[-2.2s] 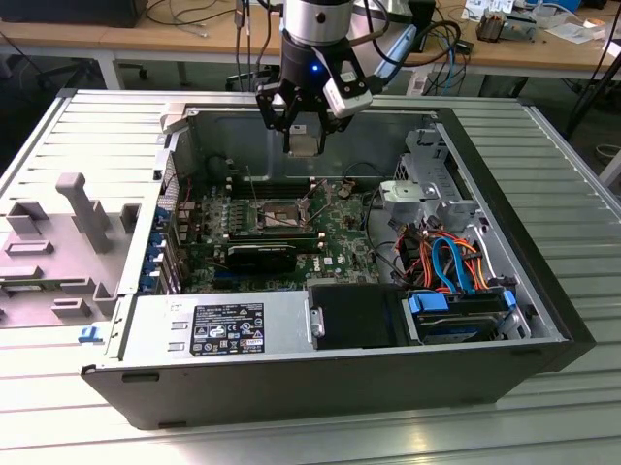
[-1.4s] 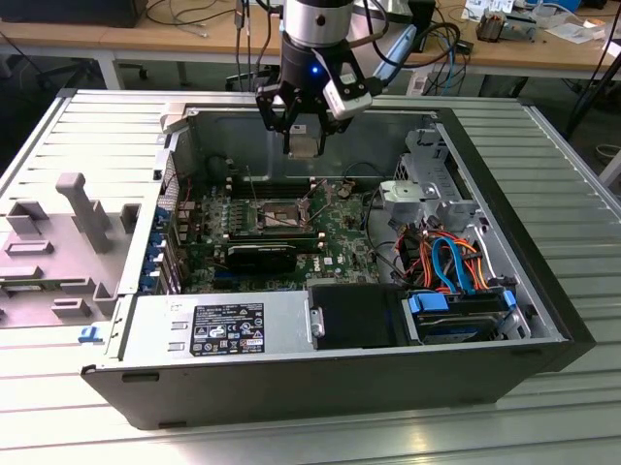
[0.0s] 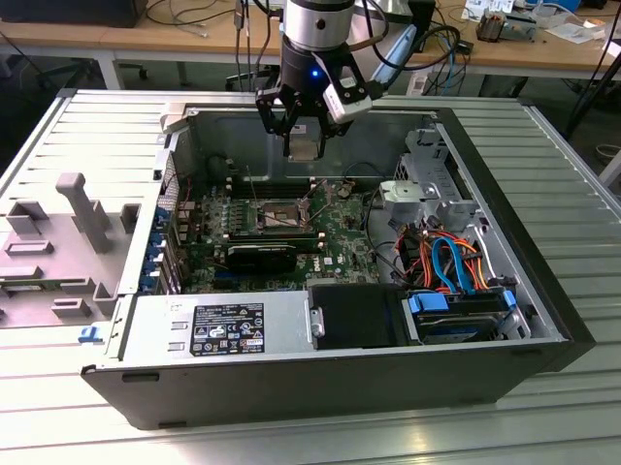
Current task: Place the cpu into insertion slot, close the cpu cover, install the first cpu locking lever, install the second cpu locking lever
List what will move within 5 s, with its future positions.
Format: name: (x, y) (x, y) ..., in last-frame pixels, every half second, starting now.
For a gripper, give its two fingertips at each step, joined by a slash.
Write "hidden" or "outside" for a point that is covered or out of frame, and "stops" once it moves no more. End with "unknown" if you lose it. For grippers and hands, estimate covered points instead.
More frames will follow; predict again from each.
silver CPU chip: (304, 150) (304, 151) (303, 152) (303, 153) (302, 154) (300, 155) (298, 155) (297, 156) (297, 158) stops
gripper: (318, 155)/(288, 154) (318, 155)/(289, 155) (318, 156)/(288, 155) (318, 157)/(288, 157) (317, 158)/(288, 158) (315, 159)/(286, 158) (313, 159)/(284, 158) (312, 161)/(283, 160) (312, 163)/(282, 162) stops

